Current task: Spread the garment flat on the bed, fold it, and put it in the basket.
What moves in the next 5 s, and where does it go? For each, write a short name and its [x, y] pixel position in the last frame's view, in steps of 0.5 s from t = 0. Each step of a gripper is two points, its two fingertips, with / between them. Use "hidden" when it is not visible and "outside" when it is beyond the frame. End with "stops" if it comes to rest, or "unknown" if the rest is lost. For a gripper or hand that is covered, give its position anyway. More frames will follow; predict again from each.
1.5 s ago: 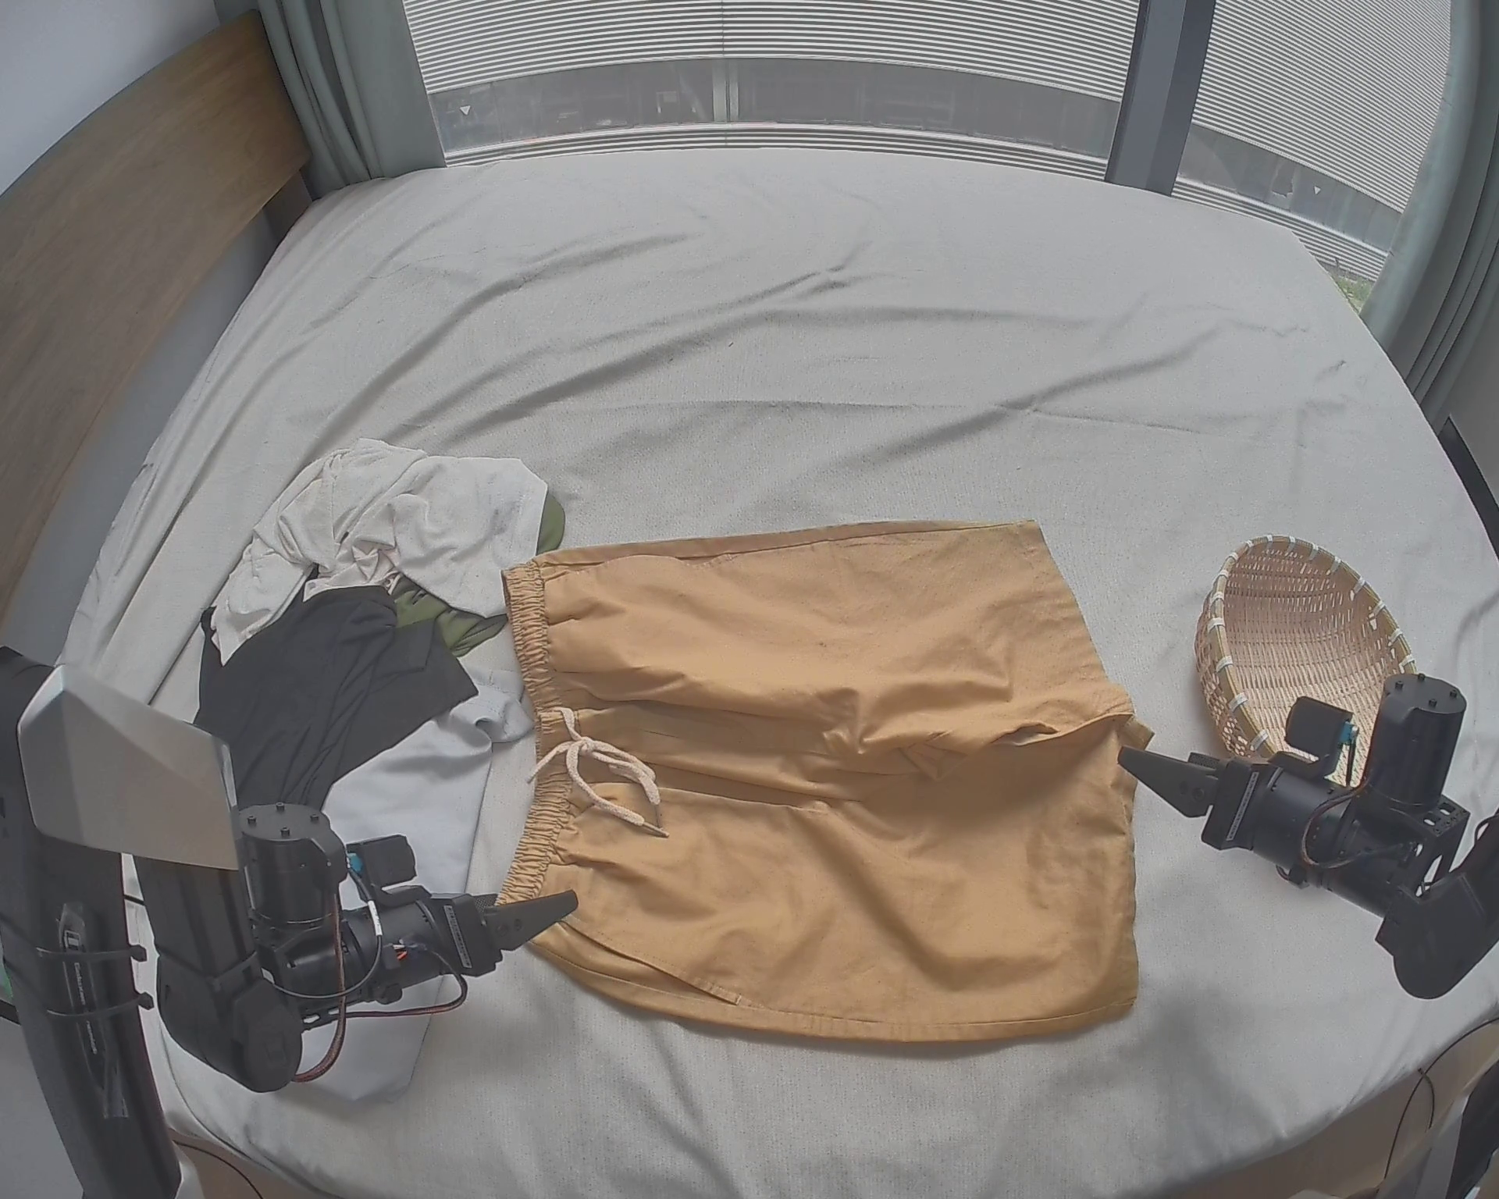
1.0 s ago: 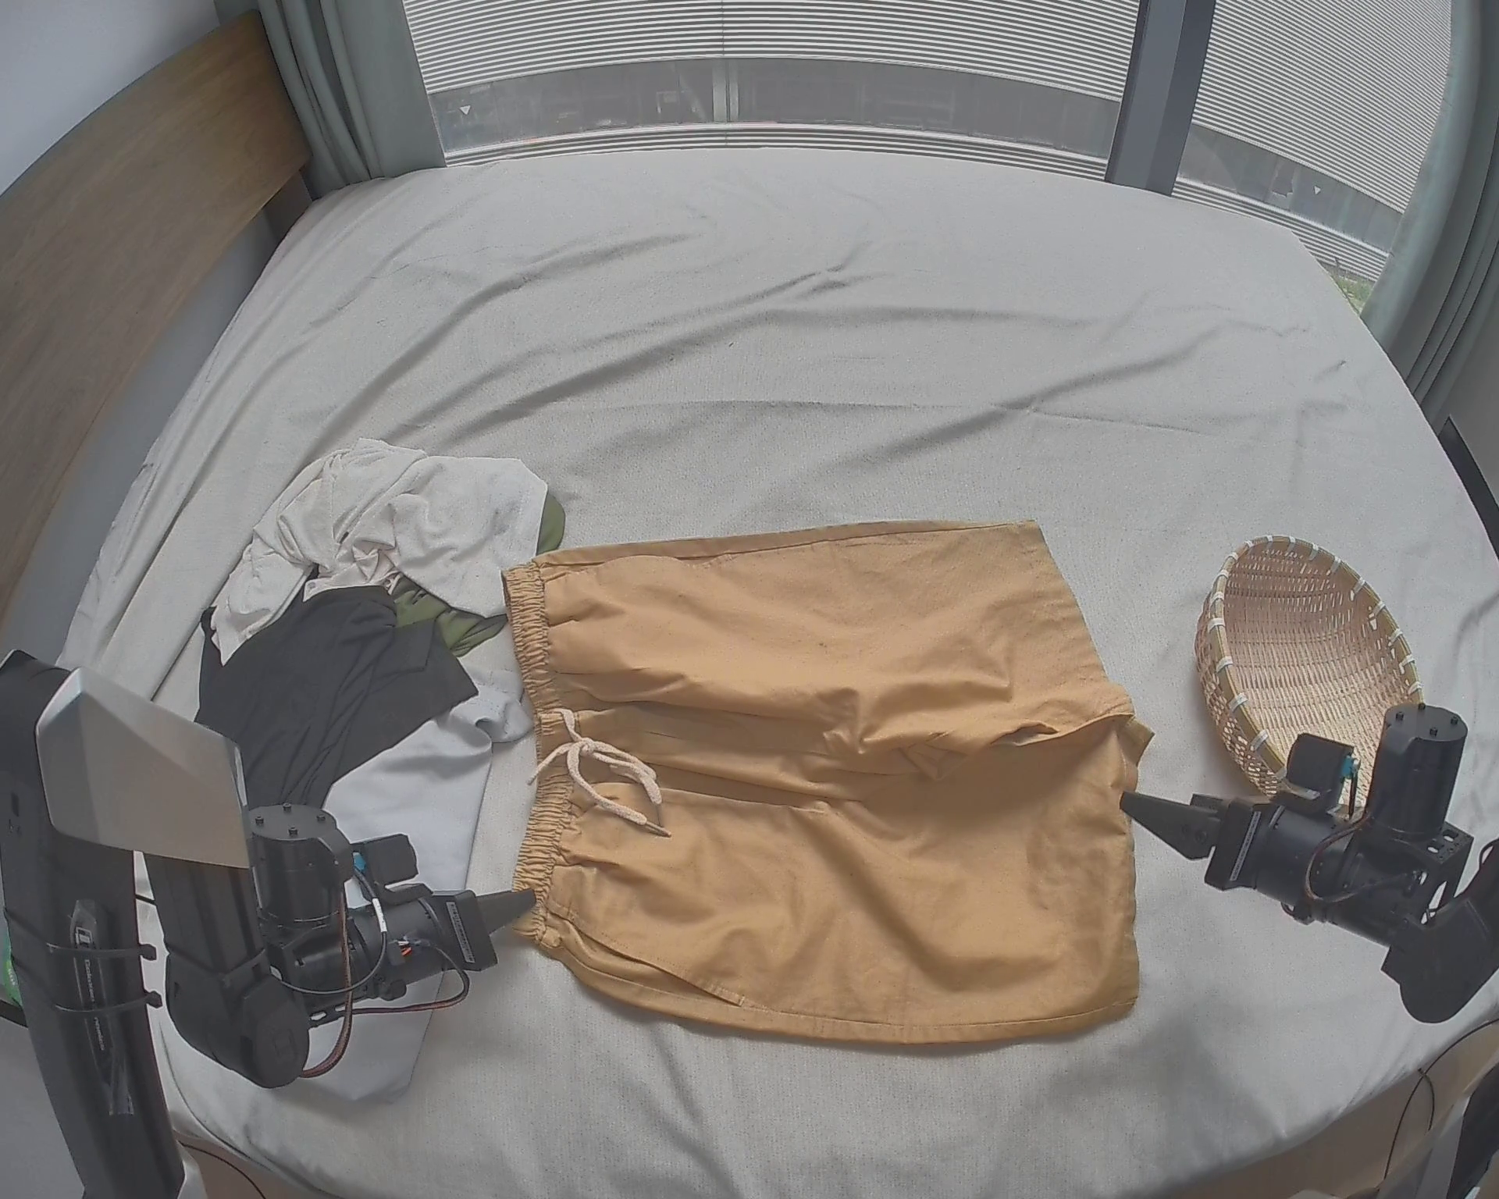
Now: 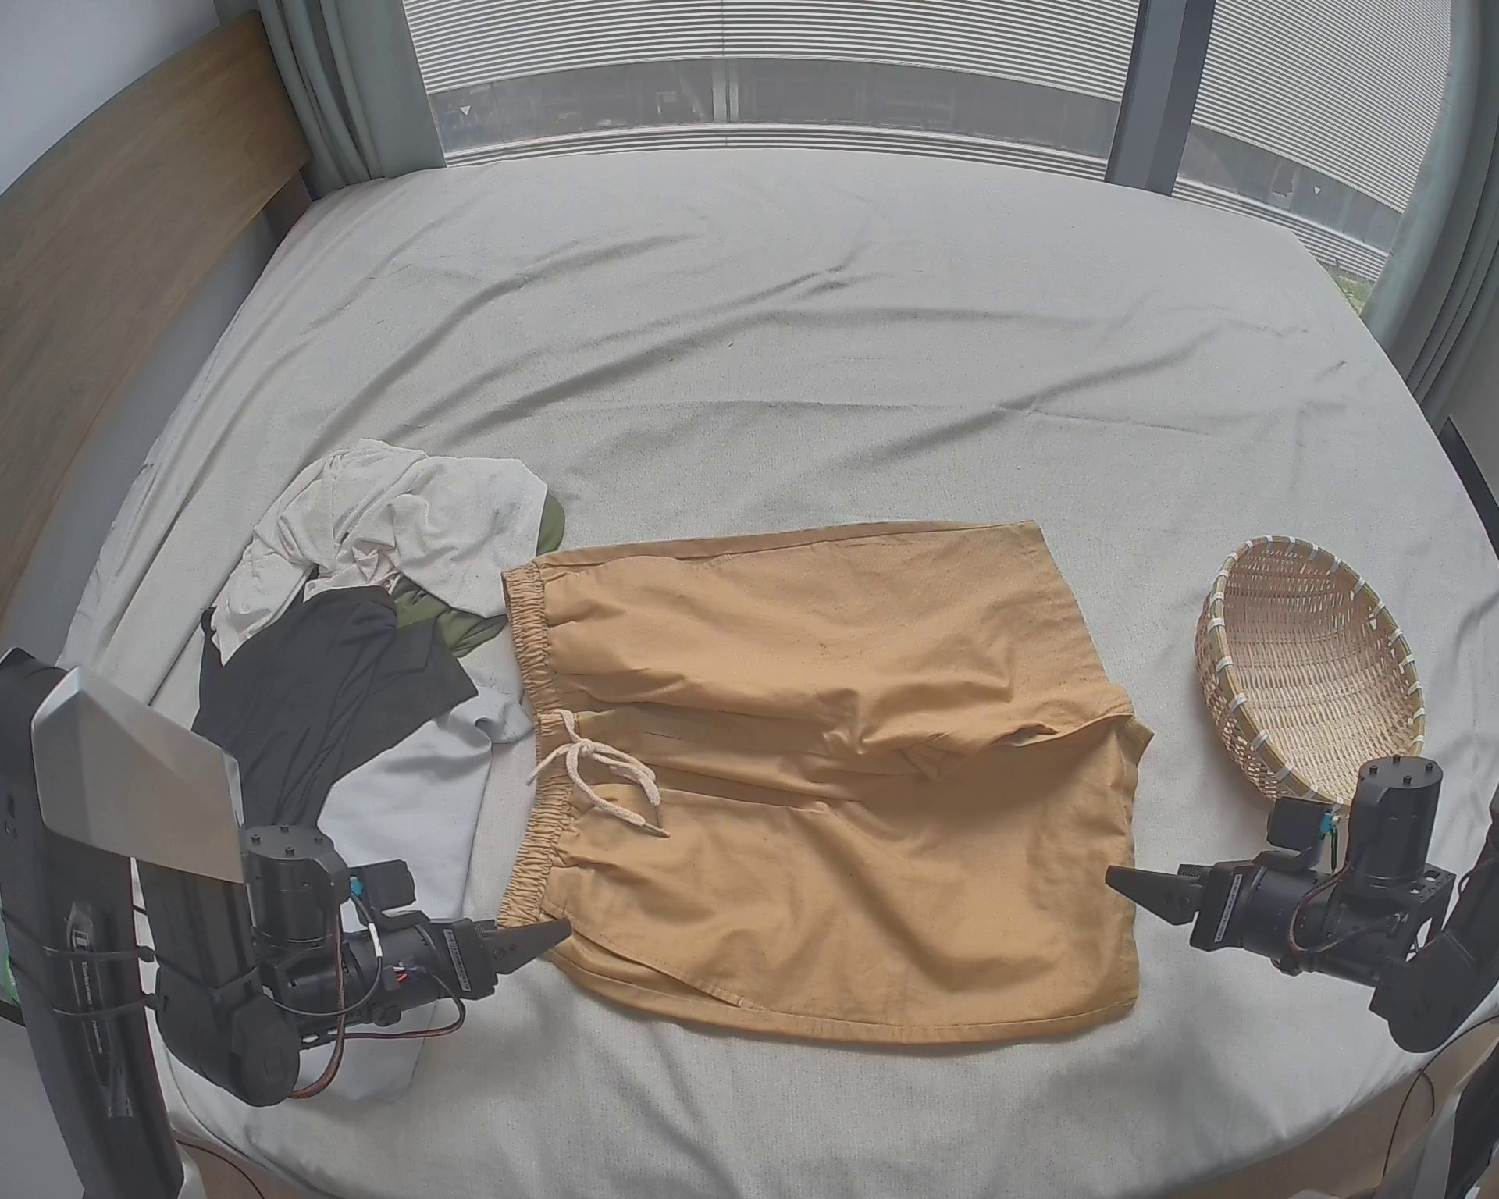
robot's left gripper: [497, 931]/[562, 931] [527, 913]/[532, 913] [530, 901]/[535, 901] [531, 898]/[536, 898] [531, 896]/[537, 896] [530, 893]/[535, 894] [533, 897]/[539, 897] [533, 895]/[539, 896] [533, 894]/[538, 894] [516, 945]/[521, 945] [494, 967]/[499, 967]
robot's right gripper: [1113, 867]/[1183, 864] [1109, 914]/[1180, 907] [1081, 970]/[1154, 964] [1074, 995]/[1145, 990] [1099, 1002]/[1103, 1002] [1137, 985]/[1141, 985] [1085, 1008]/[1160, 1002] [1092, 1005]/[1120, 1002] [1115, 1003]/[1119, 1002] [1134, 1011]/[1138, 1010] [1135, 1060]/[1140, 1059]

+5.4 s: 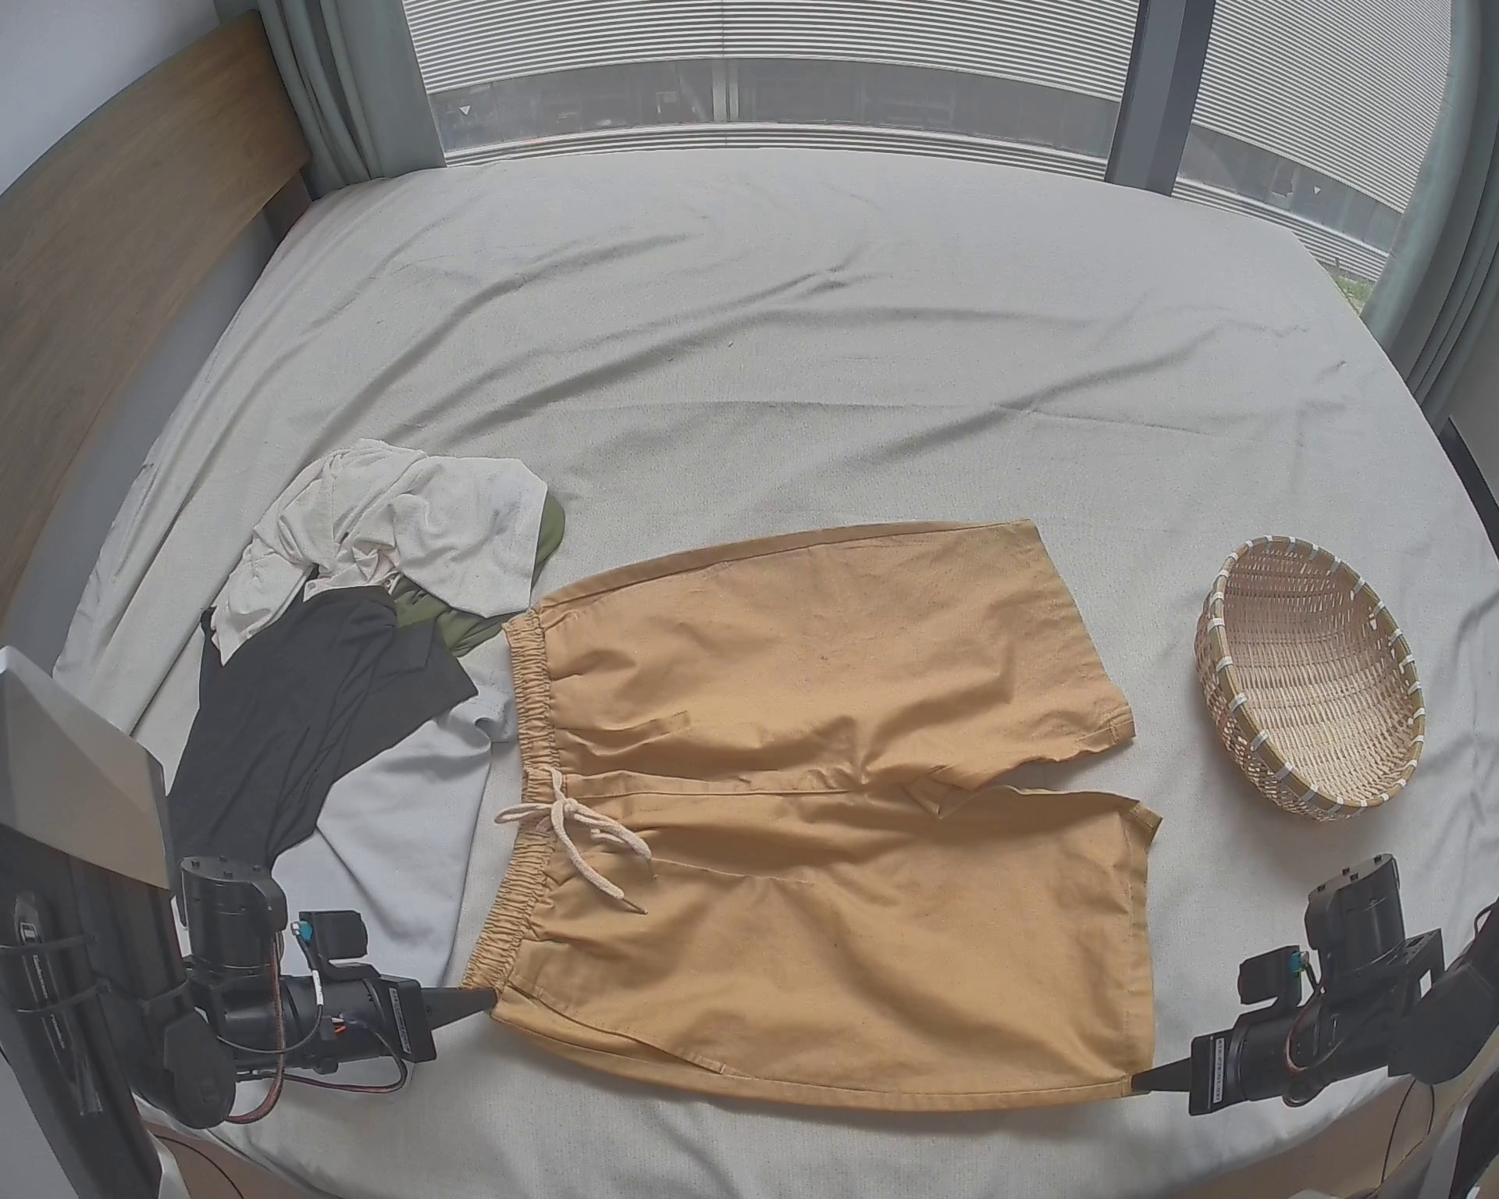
tan drawstring shorts: [829, 822] [827, 822] [830, 781] [832, 739] [834, 698] [843, 686] [843, 674] [845, 669] stops
robot's left gripper: [487, 999]/[492, 1000] [479, 986]/[484, 987] [474, 908]/[477, 908] [486, 810]/[489, 809] [477, 750]/[479, 748] [475, 751]/[478, 749] [473, 741]/[477, 739] [485, 719]/[489, 716] [499, 704]/[503, 701] [496, 690]/[500, 686] [473, 680]/[502, 649]
robot's right gripper: [1136, 1077]/[1140, 1076] [1141, 1061]/[1145, 1060] [1162, 924]/[1166, 924] [1159, 778]/[1162, 779] [1160, 659]/[1163, 661] [1175, 592]/[1177, 595] [1170, 541]/[1172, 544] [1153, 509]/[1155, 512] [1127, 488]/[1129, 491] [1097, 486]/[1099, 489] [1070, 467]/[1087, 481]

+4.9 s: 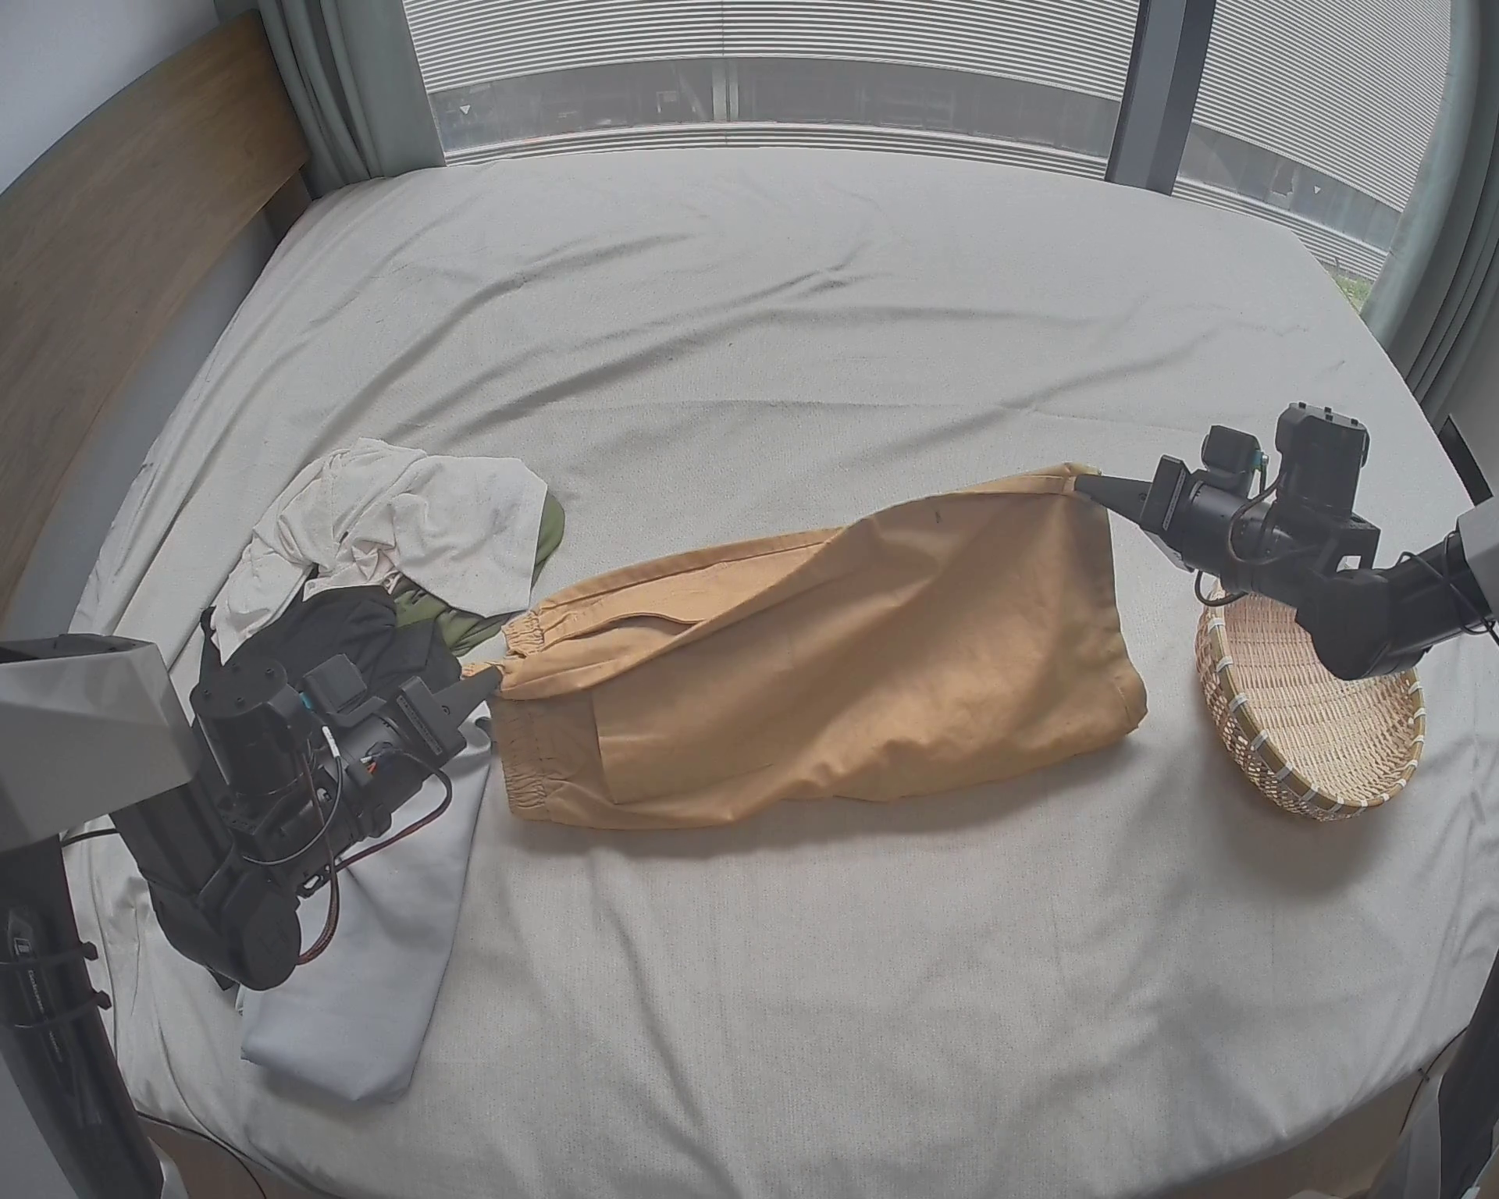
tan drawstring shorts: [841, 660] [827, 674] [822, 679] [822, 679] [822, 679] [822, 679] [822, 679] [822, 679] [822, 679] [822, 685] [842, 715]
robot's left gripper: [486, 681]/[497, 671] [437, 659]/[485, 599] [483, 717]/[534, 667] [490, 732]/[544, 696] [487, 734]/[541, 698] [491, 749]/[547, 713] stops
robot's right gripper: [1079, 477]/[1084, 482] [1054, 467]/[1104, 506] [1067, 612]/[1119, 651] [1086, 654]/[1136, 692] [1060, 737]/[1113, 772] [1048, 751]/[1100, 788] [1028, 726]/[1072, 768] [991, 693]/[1032, 733] [973, 684]/[1012, 719] [988, 721]/[991, 724] [1010, 778]/[1015, 778]

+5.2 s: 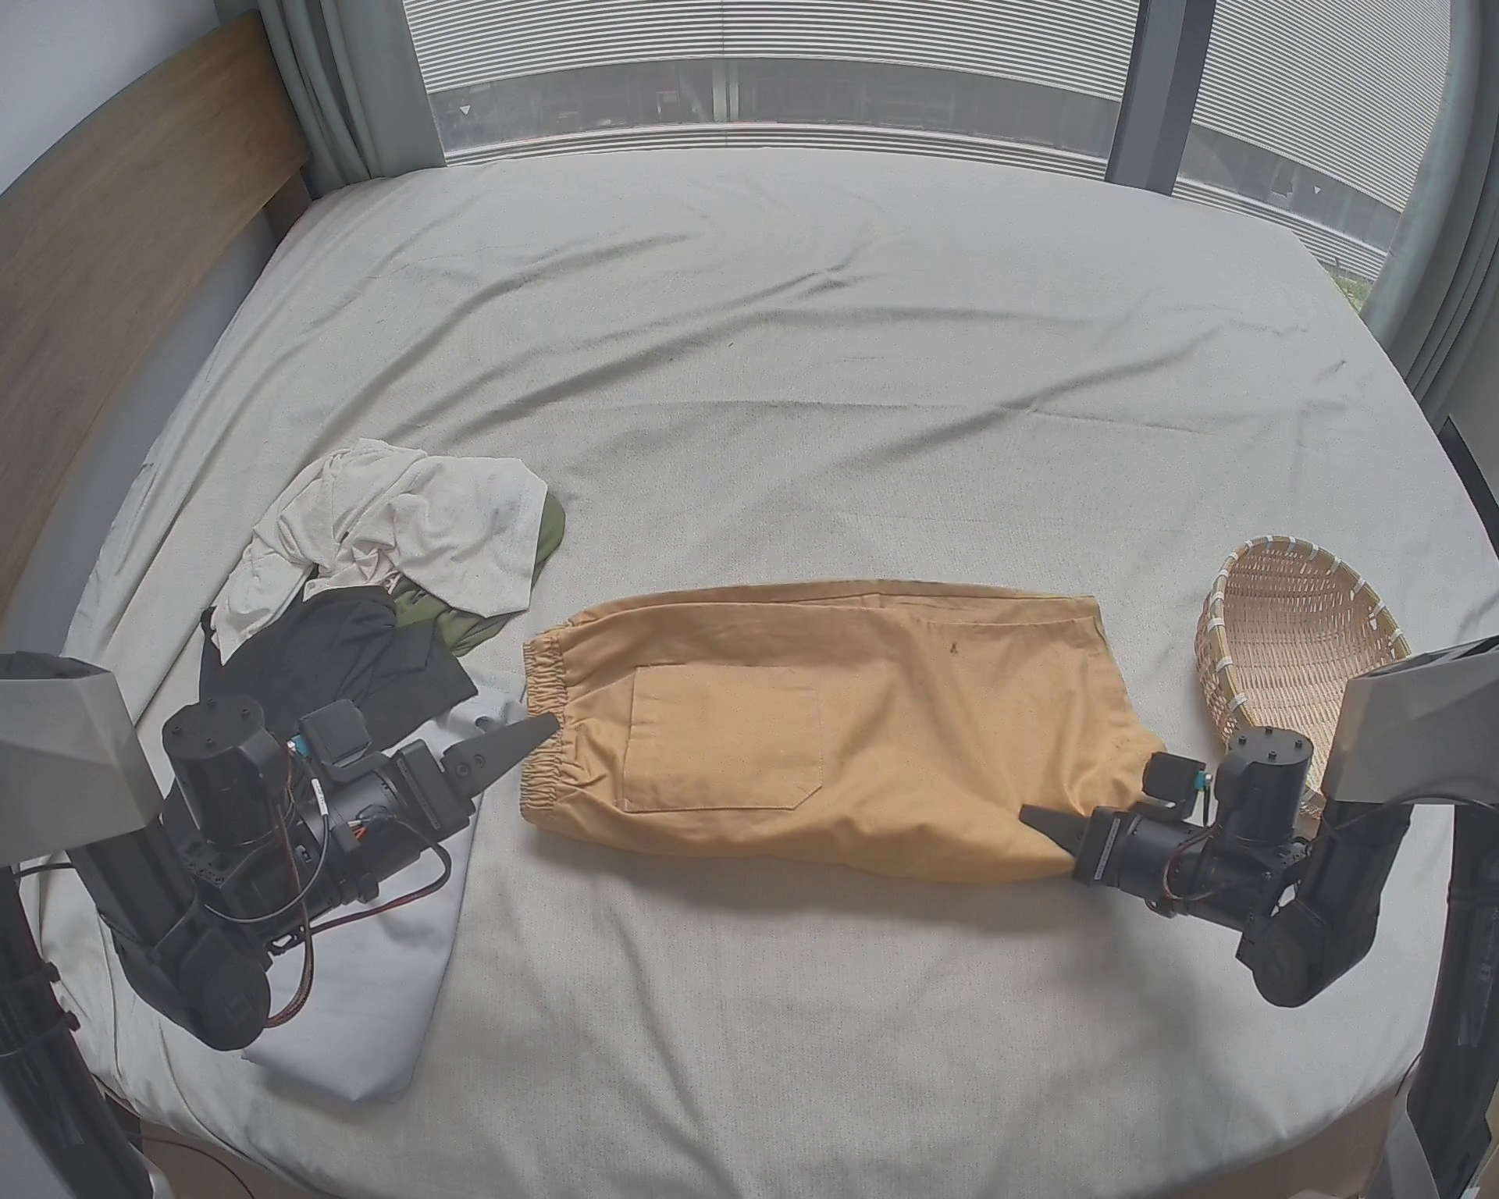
tan drawstring shorts: [855, 733] [873, 753] [891, 773] [904, 787] [904, 788] [904, 789] [904, 789] [904, 789] [895, 790] [873, 793] [835, 800]
robot's left gripper: [496, 764]/[553, 728] [526, 815]/[591, 789] [542, 842]/[608, 820] [553, 844]/[621, 823] [560, 842]/[628, 822] [560, 834]/[628, 813] [583, 825]/[651, 806] [608, 829]/[676, 812] [634, 814]/[643, 812] [582, 788]/[592, 784] [533, 794]/[543, 789]
robot's right gripper: [1031, 817]/[1036, 817] [1082, 843]/[1087, 843] [1089, 863]/[1093, 863] [1074, 876]/[1139, 873] [1184, 794]/[1245, 803] [1197, 653]/[1251, 664] [1137, 568]/[1185, 583] [1144, 561]/[1190, 578] [1140, 569]/[1186, 586] [1136, 579]/[1183, 595] [1129, 599]/[1176, 614]

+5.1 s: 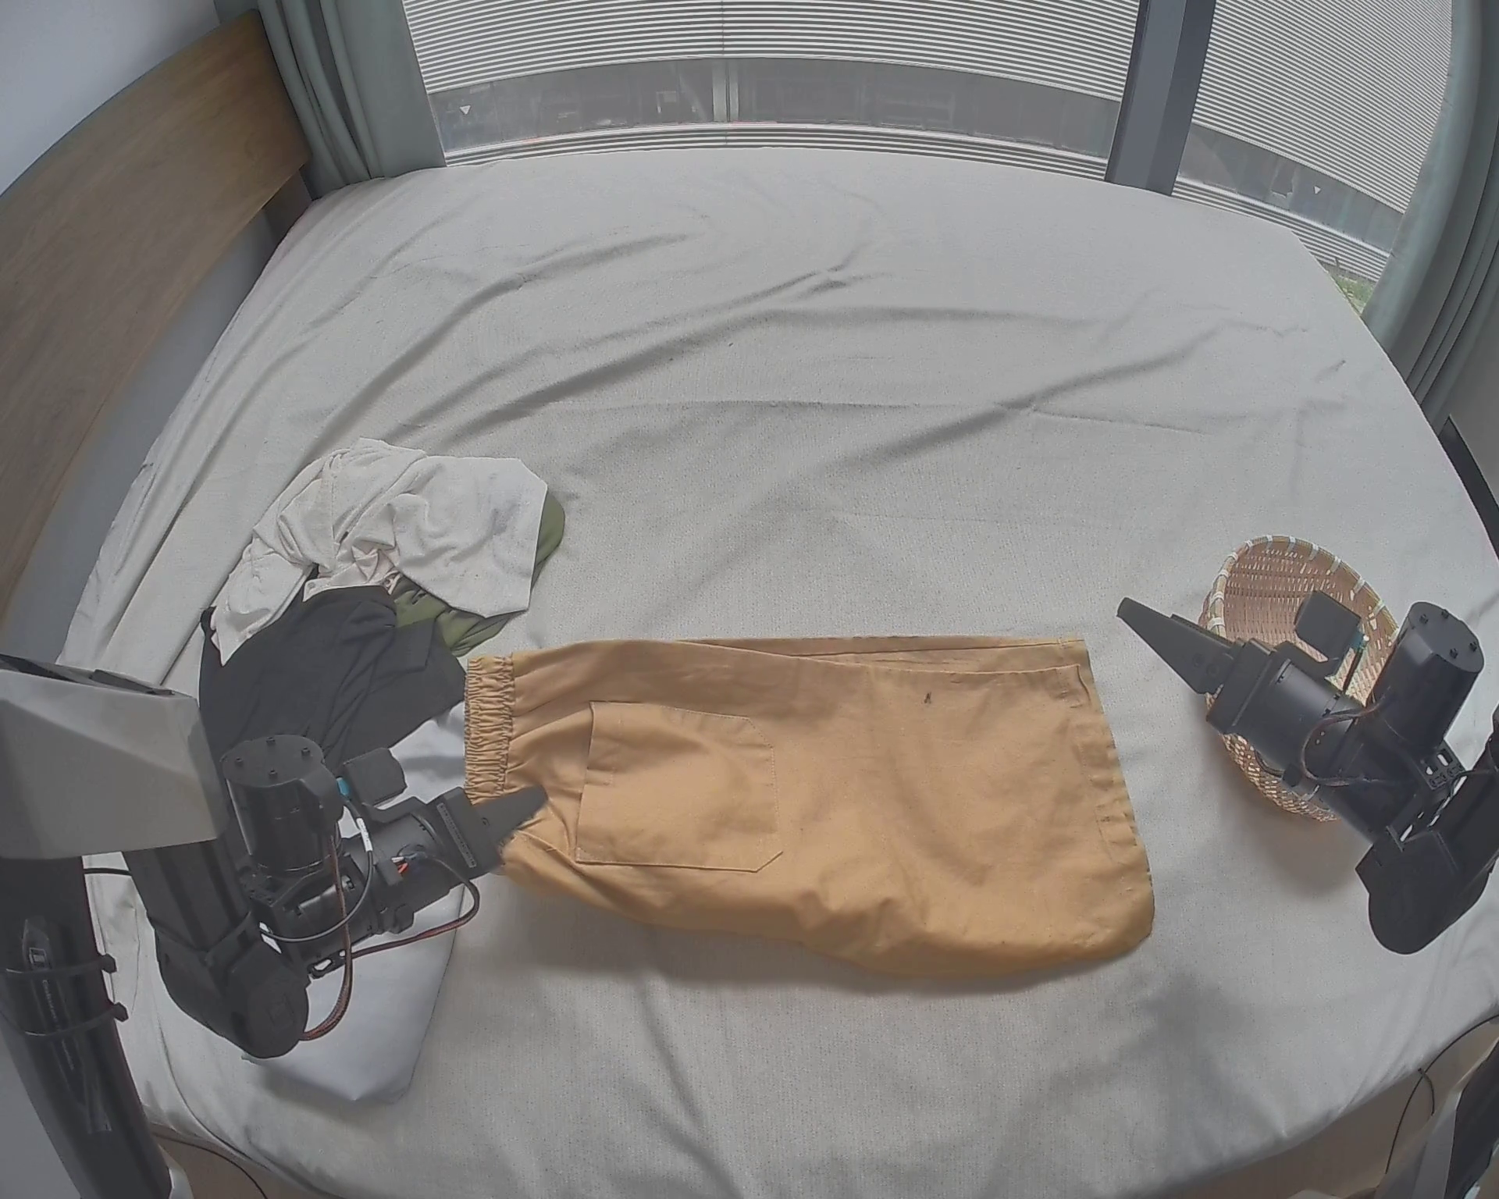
tan drawstring shorts: [827, 801] [771, 801] [774, 804] [794, 804] [828, 803] [863, 803] [891, 803] [918, 805] [929, 813] [939, 820] [944, 817]
robot's left gripper: [523, 796]/[532, 791] [464, 785]/[472, 780] [477, 752]/[485, 747] [557, 771]/[567, 769] [667, 750]/[678, 750] [779, 757]/[791, 758] [865, 746]/[878, 746] [939, 772]/[953, 773] [948, 800]/[962, 801] [906, 785]/[999, 789] [853, 750]/[947, 747]
robot's right gripper: [1128, 600]/[1176, 615] [1128, 601]/[1176, 616] [1129, 596]/[1176, 611] [1132, 591]/[1179, 606] [1134, 587]/[1180, 602] [1133, 584]/[1180, 600] [1132, 582]/[1179, 597] [1137, 574]/[1182, 590] [1138, 572]/[1183, 588] [1138, 571]/[1184, 587] [1122, 589]/[1168, 603]

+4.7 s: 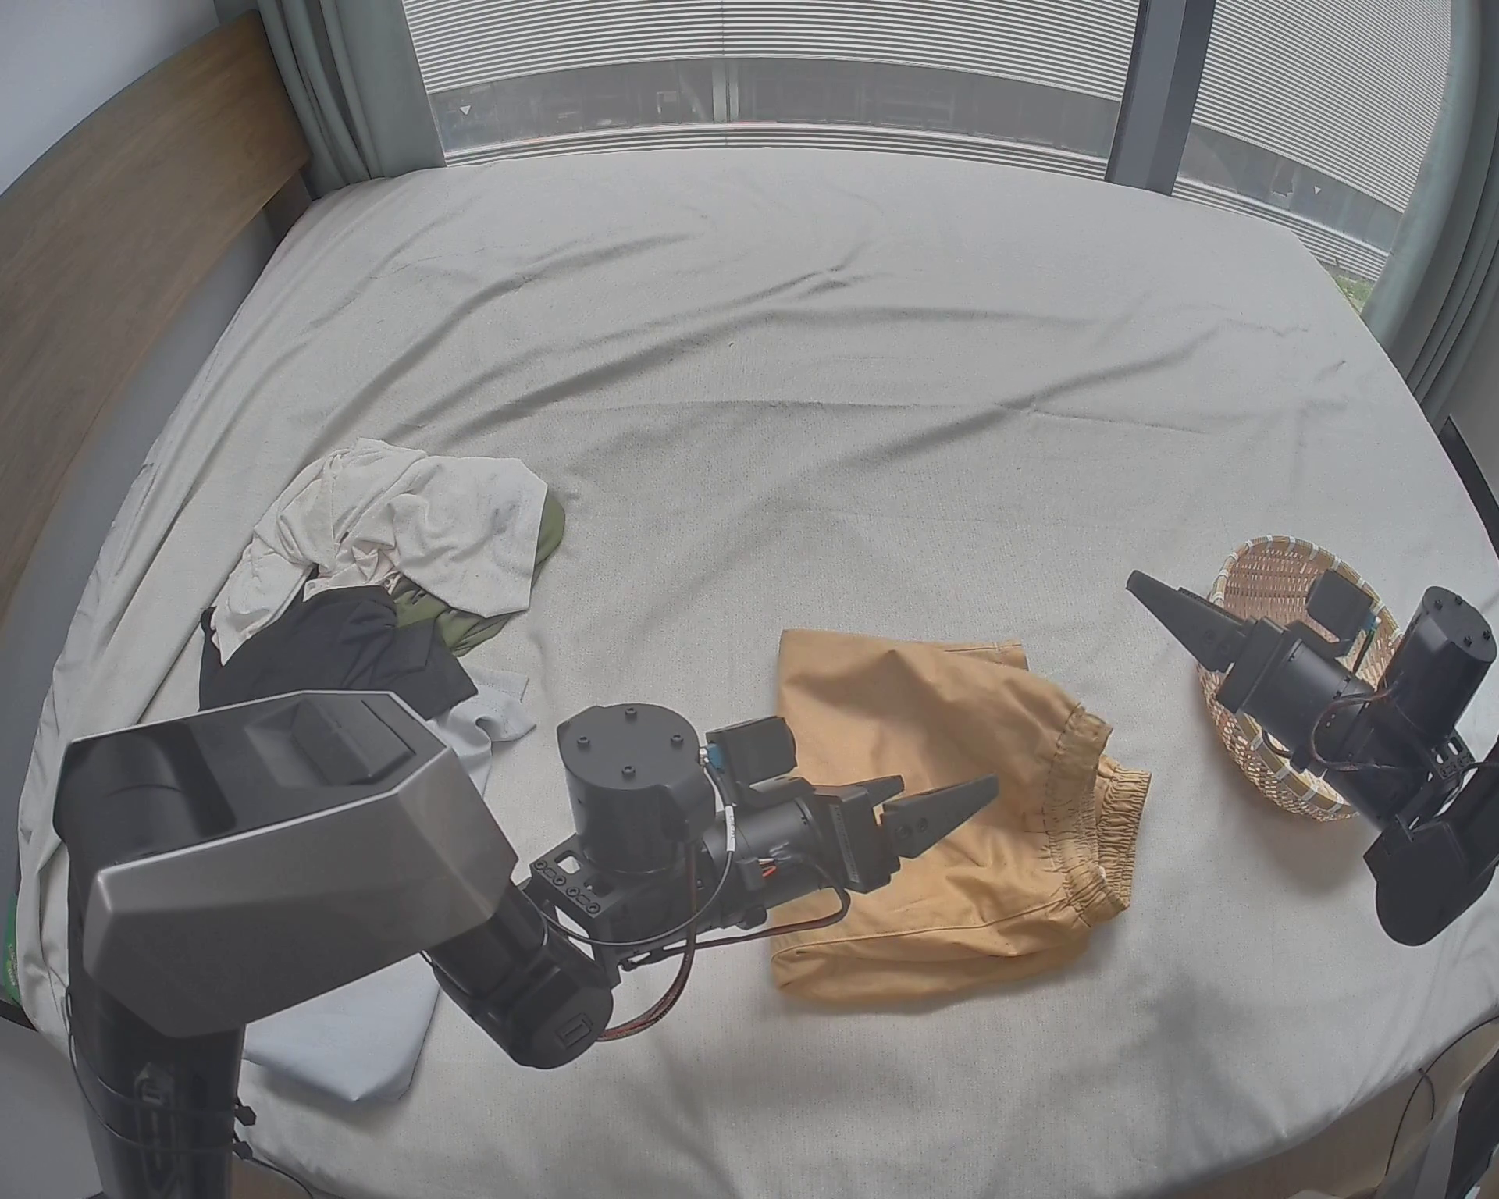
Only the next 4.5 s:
robot's left gripper: [895, 775]/[988, 778] [803, 724]/[894, 717] [636, 678]/[715, 665] [575, 662]/[653, 654] [585, 671]/[664, 664] [593, 687]/[672, 681] [612, 720]/[694, 718] stops
robot's right gripper: [1137, 574]/[1182, 589] [1104, 615]/[1152, 626] [1084, 662]/[1136, 673] [1058, 718]/[1116, 722] [1067, 730]/[1081, 731] [1091, 726]/[1095, 726] [1103, 729]/[1106, 730] [1082, 730]/[1136, 735] [1100, 796]/[1169, 802] [1082, 870]/[1153, 875]

